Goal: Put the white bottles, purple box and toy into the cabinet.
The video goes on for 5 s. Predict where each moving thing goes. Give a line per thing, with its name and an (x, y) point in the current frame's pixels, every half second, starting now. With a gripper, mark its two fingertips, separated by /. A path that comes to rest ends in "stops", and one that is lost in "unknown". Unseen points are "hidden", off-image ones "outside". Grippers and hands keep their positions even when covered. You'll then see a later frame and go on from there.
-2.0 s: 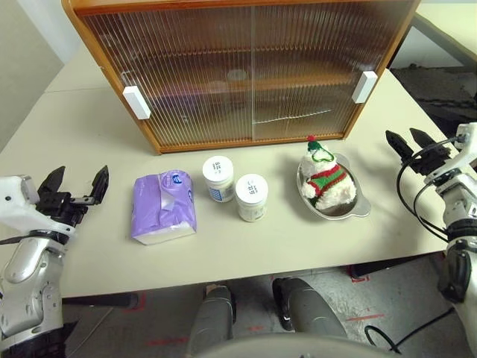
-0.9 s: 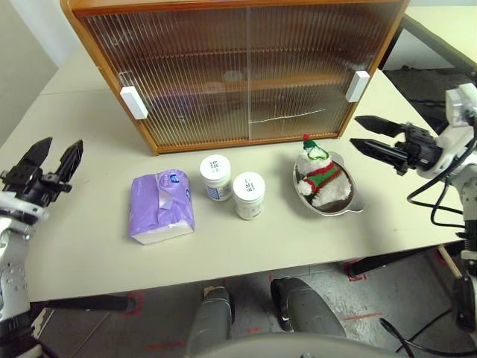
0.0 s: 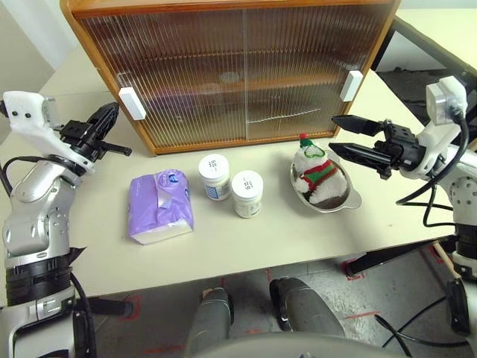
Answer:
ribbed glass sliding door with white handle: (180, 79) (178, 81) (173, 84) (178, 82) (201, 80) (236, 77) (272, 75) (272, 74) (262, 74) (269, 75) (266, 77)
purple tissue pack: (161, 206) (160, 206) (157, 209) (160, 207) (162, 207) (161, 207) (157, 210) (155, 213) (147, 221) (152, 218) (150, 218)
white bottle with blue label: (215, 177) (213, 177) (209, 178) (213, 177) (214, 177) (213, 177) (209, 179) (206, 181) (200, 183) stops
white bottle: (247, 194) (244, 192) (241, 193) (244, 193) (246, 192) (245, 192) (241, 193) (240, 195) (234, 195) stops
left gripper: (115, 102)/(118, 104) (138, 95)/(142, 98) (121, 110)/(125, 112) (117, 101)/(121, 103) (140, 94)/(143, 96) (179, 98)/(182, 101) (215, 93)/(218, 96) (212, 95)/(216, 98) (107, 145)/(141, 152) (114, 203)/(143, 202) (130, 214)/(144, 211)
right gripper: (329, 145)/(332, 118) (327, 146)/(331, 119) (322, 146)/(325, 118) (314, 153)/(315, 123) (312, 154)/(313, 123) (311, 153)/(313, 121) (313, 153)/(317, 121) (311, 154)/(316, 122) (309, 156)/(312, 122) (307, 156)/(308, 122) (305, 154)/(306, 121)

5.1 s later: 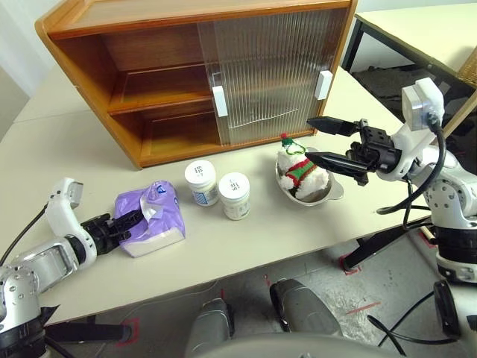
ribbed glass sliding door with white handle: (265, 78) (269, 78) (275, 79) (280, 80) (280, 79) (282, 79) (283, 79) (284, 80) (283, 80) (271, 78) (262, 80)
purple tissue pack: (149, 219) (136, 166) (147, 115) (160, 73) (160, 68) (168, 65) (173, 66) (177, 68) (177, 69) (159, 68) (148, 71)
white bottle with blue label: (202, 183) (204, 183) (209, 181) (212, 181) (212, 181) (213, 181) (214, 181) (214, 182) (213, 182) (206, 183) (201, 185)
white bottle: (235, 196) (237, 196) (241, 195) (244, 195) (244, 195) (245, 195) (246, 196) (246, 196) (245, 197) (239, 197) (234, 198)
left gripper: (134, 214)/(144, 211) (121, 167)/(125, 162) (131, 120)/(134, 115) (143, 79)/(146, 74) (143, 73)/(154, 74) (153, 66)/(164, 70) (165, 74)/(174, 77) (176, 82)/(183, 83) (185, 86)/(190, 86) (183, 70)/(187, 71) (180, 89)/(194, 94)
right gripper: (305, 154)/(306, 120) (302, 152)/(304, 118) (297, 151)/(299, 116) (291, 151)/(294, 114) (288, 149)/(293, 113) (285, 147)/(291, 113) (284, 152)/(290, 118) (283, 158)/(288, 123) (282, 162)/(286, 127) stops

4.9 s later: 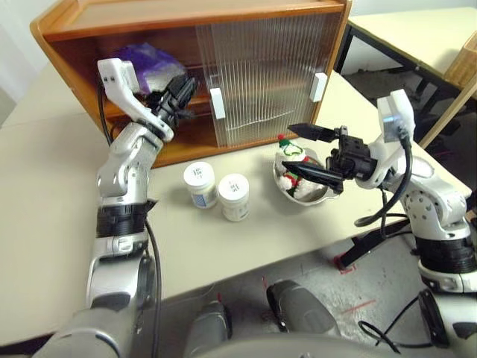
white bottle with blue label: (200, 185) (202, 185) (200, 186) (201, 186) (201, 186) (198, 183) (186, 165) (176, 135) (187, 126) (183, 124) (166, 126)
left gripper: (186, 75)/(196, 79) (160, 145)/(186, 156) (167, 188)/(189, 210) (183, 191)/(206, 212) (191, 188)/(216, 205) (191, 186)/(215, 199) (180, 170)/(203, 179) (169, 142)/(193, 148) (179, 132)/(203, 138) (174, 131)/(198, 135) (157, 133)/(183, 136)
right gripper: (282, 163)/(287, 127) (284, 165)/(288, 130) (284, 165)/(288, 130) (285, 165)/(288, 130) (285, 165)/(289, 129) (286, 165)/(290, 130) (287, 165)/(291, 130) (287, 164)/(292, 129) (288, 162)/(293, 127) stops

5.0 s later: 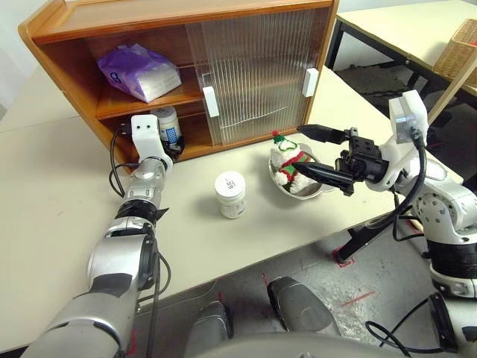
ribbed glass sliding door with white handle: (253, 76) (255, 77) (256, 78) (264, 77) (273, 76) (277, 76) (280, 76) (274, 75) (268, 76) (260, 77) (252, 77)
purple tissue pack: (139, 72) (141, 72) (144, 73) (152, 71) (161, 69) (167, 67) (170, 66) (162, 68) (154, 69) (146, 71) (137, 73)
white bottle with blue label: (166, 126) (174, 127) (176, 127) (181, 125) (189, 122) (193, 121) (196, 120) (190, 121) (190, 122) (200, 119) (201, 117)
white bottle: (231, 195) (232, 194) (233, 194) (237, 193) (243, 191) (245, 189) (247, 189) (243, 192) (239, 193) (234, 194) (229, 195)
left gripper: (157, 133)/(183, 136) (158, 132)/(194, 136) (156, 139)/(185, 142) (158, 142)/(171, 143) (165, 138)/(170, 139) (171, 138)/(175, 139) (173, 137)/(178, 138) (172, 133)/(177, 134) (174, 128)/(178, 129) (186, 126)/(190, 128) (190, 128)/(198, 131)
right gripper: (291, 163)/(297, 128) (291, 164)/(296, 129) (289, 167)/(294, 131) (285, 168)/(290, 133) (283, 168)/(287, 133) (282, 168)/(287, 132) (282, 168)/(286, 133) (281, 169)/(286, 133) (283, 169)/(288, 133) stops

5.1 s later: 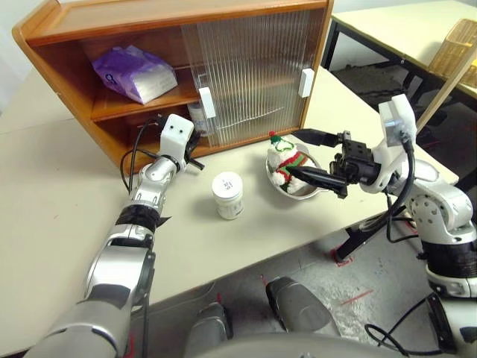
ribbed glass sliding door with white handle: (250, 78) (250, 78) (268, 78) (277, 79) (282, 79) (281, 79) (278, 78) (276, 77) (272, 77) (264, 77) (262, 77)
purple tissue pack: (135, 74) (136, 75) (156, 72) (165, 71) (169, 70) (168, 70) (164, 70) (162, 70) (158, 71) (152, 72) (149, 72)
white bottle with blue label: (200, 117) (201, 117) (217, 116) (224, 115) (228, 115) (227, 115) (224, 115) (222, 115) (219, 115) (213, 116) (211, 116)
white bottle: (228, 195) (228, 195) (241, 195) (252, 195) (259, 197) (239, 183) (214, 165) (194, 143) (188, 130) (184, 123) (180, 125)
left gripper: (190, 128)/(199, 132) (186, 171)/(203, 181) (211, 192)/(230, 209) (231, 192)/(249, 214) (250, 195)/(266, 221) (232, 181)/(251, 200) (206, 166)/(229, 177) (184, 147)/(210, 153) (178, 134)/(202, 139) (174, 126)/(198, 131) (168, 128)/(195, 132)

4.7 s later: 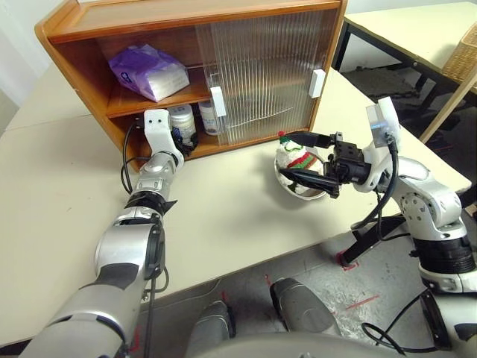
ribbed glass sliding door with white handle: (262, 77) (262, 77) (266, 77) (271, 77) (273, 77) (271, 76) (263, 77) (237, 80) (195, 85) (165, 89) (153, 91)
purple tissue pack: (149, 72) (149, 72) (154, 72) (159, 71) (161, 71) (159, 71) (154, 72) (151, 73) stops
white bottle with blue label: (211, 116) (211, 116) (215, 115) (219, 115) (221, 115) (219, 115) (216, 115) stops
left gripper: (173, 128)/(197, 133) (164, 128)/(195, 132) (197, 131)/(217, 135) (230, 134)/(240, 137) (253, 124)/(256, 126) (246, 102)/(250, 104) (231, 96)/(234, 99) (206, 100)/(209, 102) (169, 107)/(173, 109) (140, 114)/(144, 116) (129, 118)/(149, 122)
right gripper: (279, 169)/(284, 135) (279, 171)/(284, 136) (283, 167)/(288, 133) (287, 164)/(293, 131) (289, 162)/(296, 129) (289, 163)/(295, 130) (288, 164)/(294, 131) (288, 165)/(293, 132) (287, 166)/(292, 133) (284, 167)/(290, 134) (283, 166)/(288, 133)

